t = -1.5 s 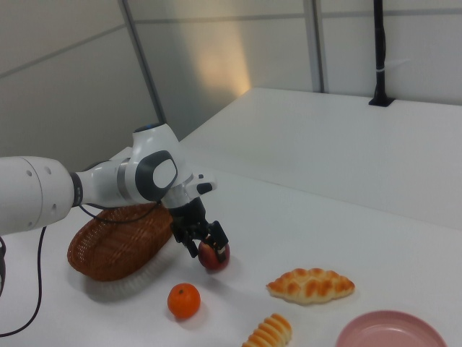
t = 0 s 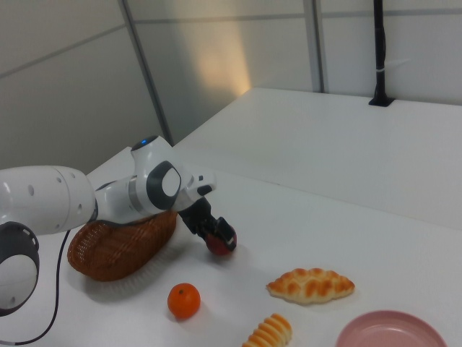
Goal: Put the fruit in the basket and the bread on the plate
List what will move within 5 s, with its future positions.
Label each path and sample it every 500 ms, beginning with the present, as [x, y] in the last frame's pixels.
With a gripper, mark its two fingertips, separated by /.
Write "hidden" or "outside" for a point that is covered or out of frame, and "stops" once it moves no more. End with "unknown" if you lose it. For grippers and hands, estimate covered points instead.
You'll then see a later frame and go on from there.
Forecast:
red apple: [221, 240] [162, 216] [130, 229] [119, 240] [119, 241] [119, 241] [119, 241] hidden hidden hidden hidden
large braided bread: [310, 286] [310, 286] [310, 286] [310, 286] [310, 286] [310, 286] [311, 285] [313, 282] [316, 279] [327, 285] [353, 309]
gripper: [232, 250]/[212, 245] [183, 221]/[163, 218] [124, 227]/[104, 224] [126, 229]/[106, 224] [208, 222]/[193, 209] [273, 262]/[269, 235] [298, 287]/[299, 255] [310, 296]/[308, 264] [311, 295]/[310, 278] [319, 265]/[318, 257] [375, 306]/[375, 295]

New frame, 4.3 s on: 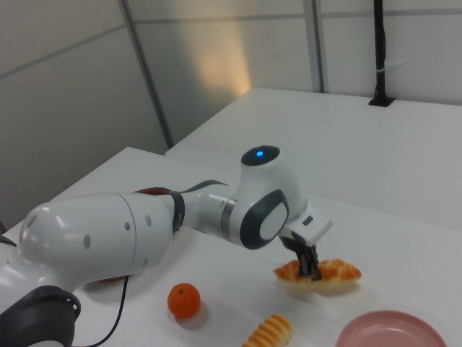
large braided bread: [318, 277] [344, 301] [370, 325] [382, 335] stops
gripper: [317, 279]/[316, 270] [344, 278]/[344, 268] [386, 335]/[386, 324] outside/[383, 319] [385, 345]/[379, 302] [300, 304]/[284, 273] [243, 264]/[219, 246] [207, 279]/[185, 268] [198, 297]/[176, 287] [198, 300]/[176, 290] [199, 304]/[179, 298]

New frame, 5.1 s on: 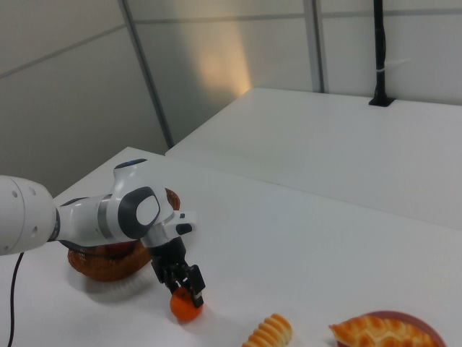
orange: [186, 304] [163, 278] [140, 252] [121, 243] [110, 254] [100, 256] hidden hidden hidden hidden hidden
small ridged bread roll: [266, 337] [266, 337] [266, 337] [266, 337] [266, 337] [266, 337] [266, 337] [266, 337] [270, 336] [273, 335] [288, 336]
gripper: [199, 305]/[179, 298] [208, 279]/[189, 271] [165, 237]/[150, 229] [137, 239]/[125, 231] [135, 234]/[123, 222] [202, 235]/[184, 225] [255, 301]/[227, 287] [276, 342]/[245, 326] outside/[245, 335] outside [281, 342]/[270, 337]

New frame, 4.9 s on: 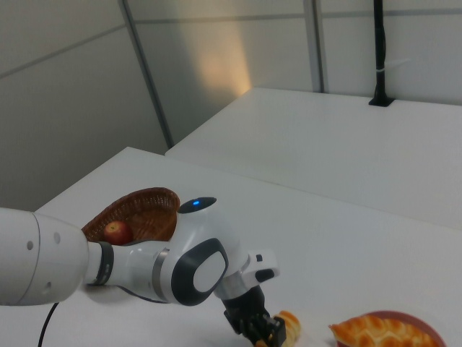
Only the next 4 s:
small ridged bread roll: [276, 335] [319, 338] [362, 342] [406, 346] hidden hidden hidden hidden hidden
gripper: outside [313, 313]/[305, 306] outside outside outside/[384, 343] [326, 319]/[295, 291] [242, 259]/[205, 245] [222, 247]/[184, 238] [221, 247]/[183, 238]

